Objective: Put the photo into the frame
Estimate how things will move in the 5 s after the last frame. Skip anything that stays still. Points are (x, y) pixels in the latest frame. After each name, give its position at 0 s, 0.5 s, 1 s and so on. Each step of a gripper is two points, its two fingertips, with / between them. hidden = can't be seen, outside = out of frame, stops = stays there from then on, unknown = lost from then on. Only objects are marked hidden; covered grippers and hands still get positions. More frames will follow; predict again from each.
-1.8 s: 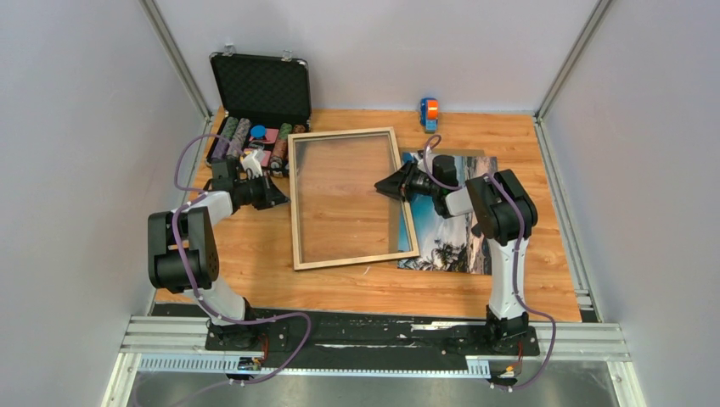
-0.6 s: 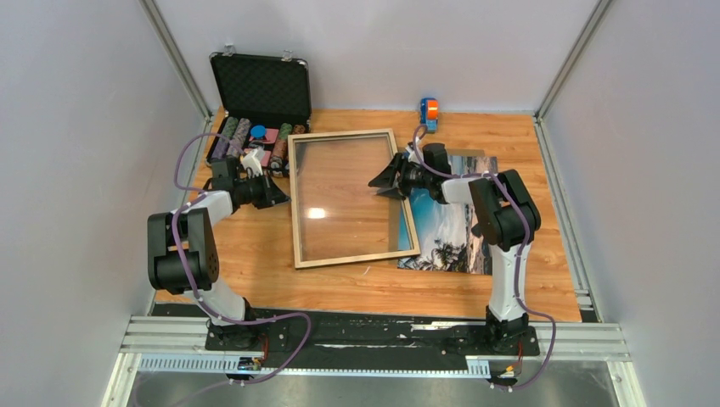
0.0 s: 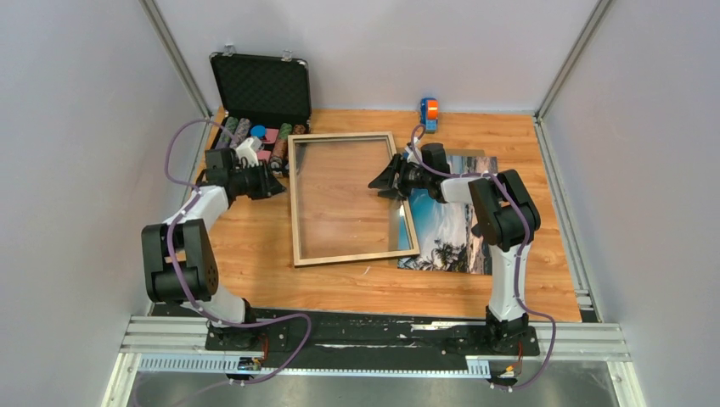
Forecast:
robot's left gripper: (281, 190)/(286, 189) (308, 170)/(321, 172) (341, 188)/(354, 191) (348, 191)/(362, 194) stops
robot's right gripper: (369, 186)/(377, 193) (369, 186)/(377, 193) (369, 186)/(378, 193) (369, 186)/(378, 193) (368, 185)/(378, 193) (369, 185)/(381, 192) (370, 185)/(383, 191) (373, 184)/(387, 189) (376, 180)/(392, 184) (383, 176)/(399, 178) (387, 167)/(404, 167)

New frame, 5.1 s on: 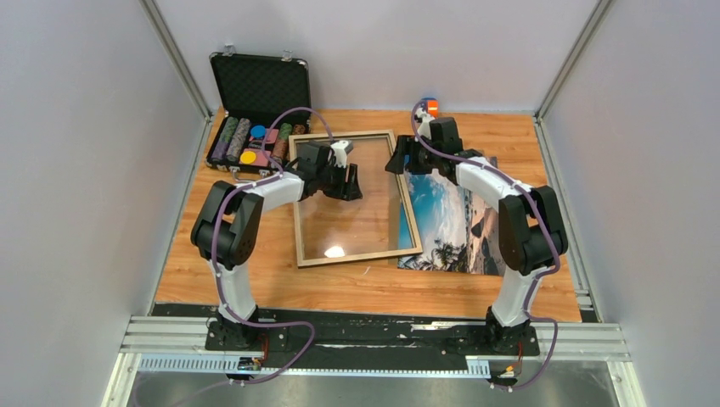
robot's left gripper: (348, 193)/(362, 196) (343, 185)/(365, 192) (308, 170)/(333, 178) (287, 192)/(313, 197) (282, 201)/(304, 201) (285, 204)/(305, 200) (301, 209)/(313, 203) (312, 201)/(318, 195) (316, 193)/(318, 188) stops
robot's right gripper: (387, 168)/(405, 168) (391, 168)/(409, 168) (394, 178)/(409, 179) (396, 186)/(405, 186) stops

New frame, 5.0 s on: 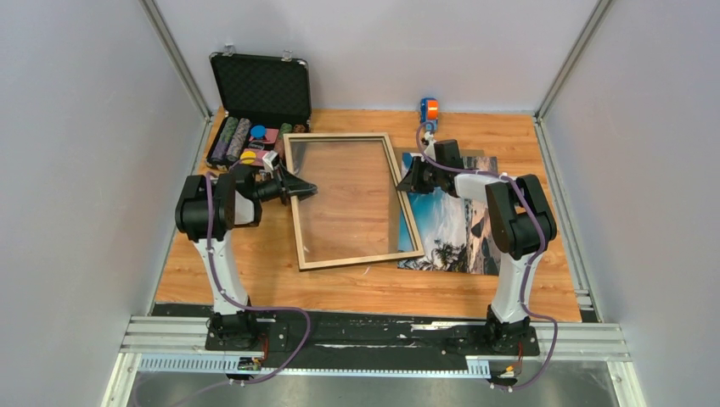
robot's left gripper: (318, 190)/(317, 186) (321, 193)/(319, 182) (325, 191)/(323, 178) (326, 186)/(323, 173) (312, 173)/(320, 163) (300, 196)/(316, 187) (304, 196)/(310, 192) (308, 196)/(312, 194) (310, 194)/(313, 192) stops
robot's right gripper: (398, 188)/(400, 189) (398, 188)/(401, 189) (399, 188)/(402, 188) (399, 187)/(402, 188) (396, 189)/(399, 190) (390, 190)/(400, 192) (391, 185)/(401, 186) (395, 182)/(407, 183) (405, 178)/(417, 182) (401, 180)/(409, 183) (403, 183)/(405, 184)

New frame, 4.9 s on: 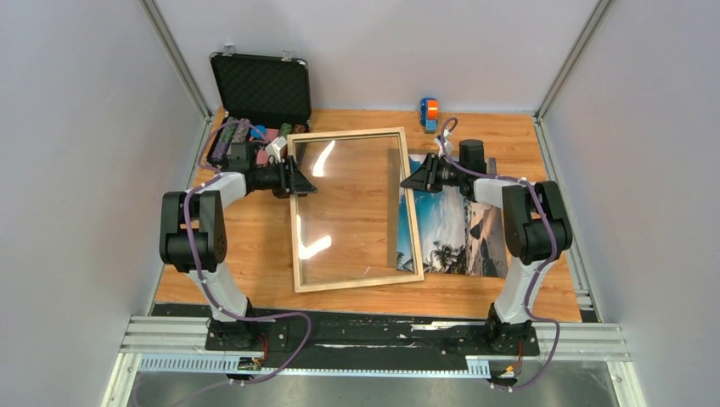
wooden picture frame: (352, 207) (353, 208) (355, 209) (357, 212) (359, 212) (359, 211) (354, 207) (348, 203) (343, 202) (368, 191) (403, 157)
clear plastic sheet: (352, 207) (353, 208) (355, 209) (357, 212) (359, 212) (359, 211) (354, 207) (348, 203) (343, 202) (368, 191) (403, 157)
robot's left gripper: (306, 193)/(316, 189) (302, 195)/(314, 191) (292, 193)/(303, 190) (297, 201)/(302, 200) (301, 202)/(310, 202) (304, 205)/(320, 205) (300, 204)/(323, 205) (288, 189)/(312, 190) (285, 185)/(308, 187) (269, 166)/(295, 167) (264, 160)/(292, 162)
robot's right gripper: (402, 184)/(405, 185) (403, 183)/(405, 184) (404, 184)/(406, 186) (403, 186)/(406, 187) (405, 185)/(408, 186) (404, 184)/(407, 186) (399, 181)/(403, 182) (393, 176)/(396, 177) (393, 178)/(396, 179) (399, 146)/(402, 146) (411, 97)/(415, 96)

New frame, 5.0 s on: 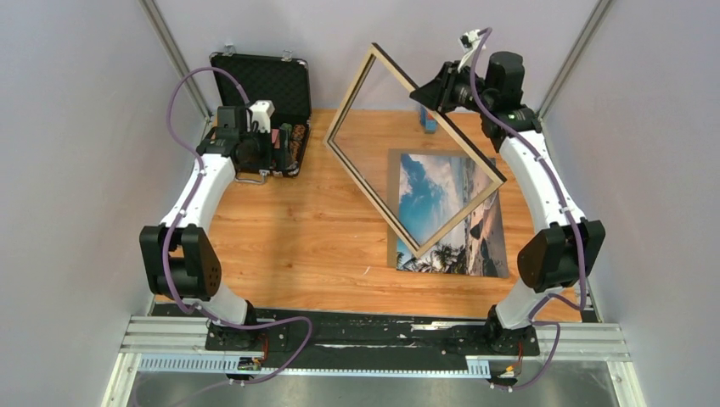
wooden picture frame: (406, 154) (394, 135) (396, 169) (399, 178) stops
clear plastic sheet: (406, 154) (394, 135) (399, 161) (404, 172) (403, 176) (402, 178) (401, 180) (402, 180) (405, 180) (407, 180) (411, 178)
robot's left gripper: (264, 160)/(292, 161) (263, 159)/(291, 160) (267, 158)/(293, 155) (303, 173)/(316, 154) (316, 167)/(325, 148) (333, 165)/(336, 158) stops
robot's right gripper: (411, 94)/(415, 93) (380, 91)/(386, 86) (365, 150)/(369, 144) (352, 169)/(356, 163) (347, 183)/(352, 176) (347, 188)/(352, 182) (341, 203)/(355, 186) (329, 189)/(345, 168) (356, 175)/(372, 155) (374, 173)/(381, 165) (381, 157)/(382, 156)

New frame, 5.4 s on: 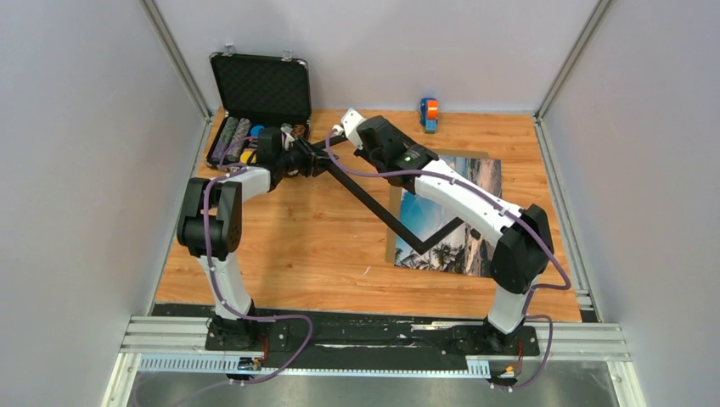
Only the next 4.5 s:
wooden picture frame: (402, 182) (402, 180) (402, 178) (389, 172) (358, 160) (341, 152) (328, 147) (335, 146) (368, 150) (380, 150)
clear plastic sheet: (414, 177) (422, 170) (427, 147) (473, 146) (482, 161) (488, 167) (497, 169) (513, 170) (538, 171) (547, 174)
robot's left gripper: (336, 163)/(337, 158) (336, 164)/(337, 158) (335, 167)/(337, 161) (325, 152)/(328, 147) (299, 134)/(303, 130) (263, 94)/(269, 92) (275, 119)/(284, 122) (332, 135)/(339, 141) (391, 166)/(397, 174) (412, 195)/(417, 206)
robot's right gripper: (384, 150)/(385, 149) (379, 136)/(380, 135) (397, 110)/(398, 109) (463, 82)/(464, 81) (475, 91)/(477, 91) (479, 94)/(480, 94) (482, 99)/(484, 98) (510, 98)/(512, 98) (543, 96)/(545, 96) (558, 97)/(559, 97)

